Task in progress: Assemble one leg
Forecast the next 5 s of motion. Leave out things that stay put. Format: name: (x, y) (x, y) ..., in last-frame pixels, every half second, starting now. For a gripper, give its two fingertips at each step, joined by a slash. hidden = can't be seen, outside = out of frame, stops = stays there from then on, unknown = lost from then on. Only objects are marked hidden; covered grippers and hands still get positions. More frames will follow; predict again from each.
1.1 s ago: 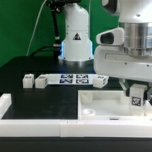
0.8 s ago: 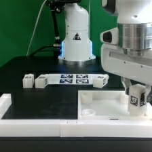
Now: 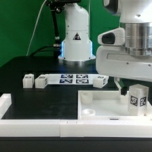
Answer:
gripper: (126, 95)/outside (126, 97)/outside (128, 101)/(150, 94) (134, 99)/(144, 96) (132, 98)/(145, 97) (132, 97)/(145, 98) (133, 95)/(144, 99) (125, 94)/outside (124, 97)/outside (126, 100)/(150, 94) (131, 99)/(143, 95)

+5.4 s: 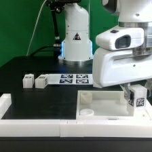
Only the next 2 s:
white table leg with tags: (137, 101) (135, 101) (130, 100) (123, 99) (124, 100)
white square tabletop: (112, 108) (110, 107) (107, 105) (101, 103) (102, 105)
gripper: (132, 98)/(143, 96) (131, 97)/(145, 97) (124, 95)/(136, 98) (115, 93)/(130, 99) (111, 92)/(135, 100)

